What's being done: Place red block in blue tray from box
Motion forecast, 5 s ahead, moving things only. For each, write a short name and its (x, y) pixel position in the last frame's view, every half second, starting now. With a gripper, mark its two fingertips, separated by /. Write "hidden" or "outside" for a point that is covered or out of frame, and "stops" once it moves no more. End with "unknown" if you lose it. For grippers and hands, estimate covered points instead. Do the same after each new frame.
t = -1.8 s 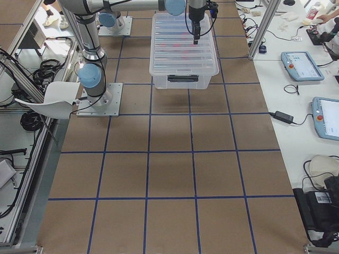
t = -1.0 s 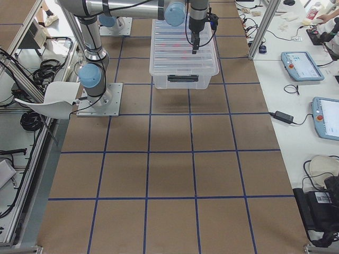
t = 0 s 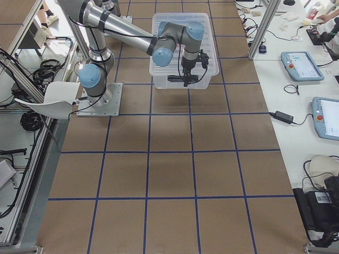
clear plastic box lid: (183, 42) (183, 45) (183, 48) (183, 50) (183, 53) (183, 55) (183, 57) stops
robot's left gripper: outside outside outside outside outside outside outside outside (183, 0)/(180, 7) (184, 7)/(177, 13) (185, 13)/(175, 18)
robot's right gripper: (184, 75)/(185, 86) (185, 77)/(186, 89) (185, 82)/(186, 94) (185, 84)/(186, 96) (184, 87)/(186, 99) (184, 90)/(186, 103) (183, 93)/(185, 106) (183, 94)/(184, 107) (182, 95)/(184, 108) (188, 89)/(190, 102) (194, 67)/(196, 79)

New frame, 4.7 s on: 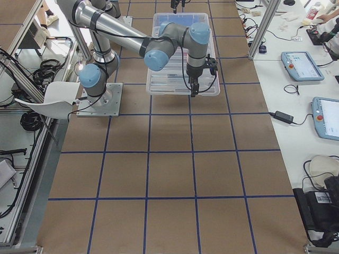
robot's left gripper: (184, 9)/(177, 15) (185, 16)/(175, 19) (187, 22)/(176, 24) (188, 27)/(177, 28) (189, 29)/(178, 29) (189, 32)/(178, 32) (190, 36)/(179, 35) (189, 38)/(178, 37) (188, 39)/(178, 37) (187, 40)/(179, 39) (186, 39)/(183, 39)
robot's right gripper: (191, 84)/(193, 97) (192, 57)/(195, 69) (185, 38)/(187, 49) (184, 35)/(185, 46) (183, 34)/(184, 44) (183, 34)/(184, 45) (183, 34)/(185, 45) stops

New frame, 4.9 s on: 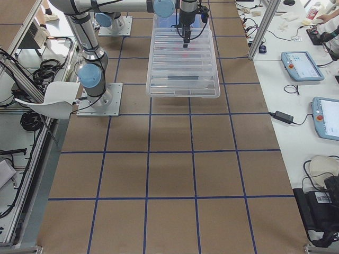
red block: (174, 33) hidden hidden hidden hidden hidden hidden hidden (179, 20) (179, 21) (180, 23)
robot's left gripper: (186, 39)/(182, 39) (187, 37)/(184, 37) (188, 31)/(185, 31) (189, 23)/(186, 24) (188, 15)/(186, 17) (187, 7)/(185, 8) (183, 3)/(183, 4) (182, 9)/(182, 10) (183, 9)/(183, 13) (184, 5)/(185, 11) outside

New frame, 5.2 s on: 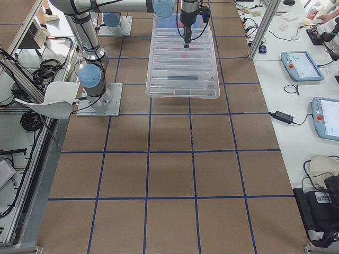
robot's right gripper: (186, 37)/(187, 48) (186, 37)/(187, 48) (185, 37)/(186, 48) (186, 37)/(187, 47) (186, 37)/(187, 47) (190, 46)/(192, 57) (190, 73)/(191, 85) (183, 96)/(183, 110) (180, 102)/(180, 116) (179, 103)/(179, 116) (180, 100)/(179, 114)

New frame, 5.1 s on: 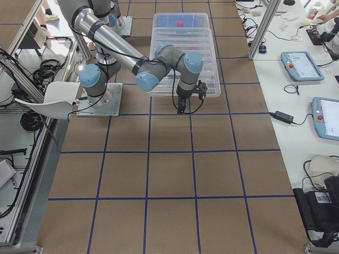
clear plastic box lid: (183, 60) (183, 57) (184, 53) (184, 50) (184, 48) (183, 46) (183, 45) stops
robot's right gripper: (180, 99)/(179, 113) (182, 93)/(182, 107) (183, 89)/(182, 102) (184, 85)/(183, 98) (184, 81)/(183, 94) (184, 81)/(183, 93) (185, 78)/(184, 91) (185, 76)/(184, 89) (185, 75)/(185, 87) (185, 71)/(185, 83) (185, 67)/(184, 80)

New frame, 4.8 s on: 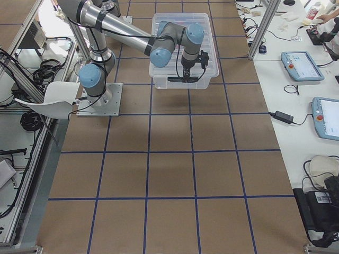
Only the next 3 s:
robot's right gripper: (185, 69)/(184, 82) (186, 64)/(184, 77) (187, 62)/(186, 75) (192, 60)/(192, 72) (190, 46)/(190, 58) (182, 33)/(184, 44) (182, 33)/(183, 43)

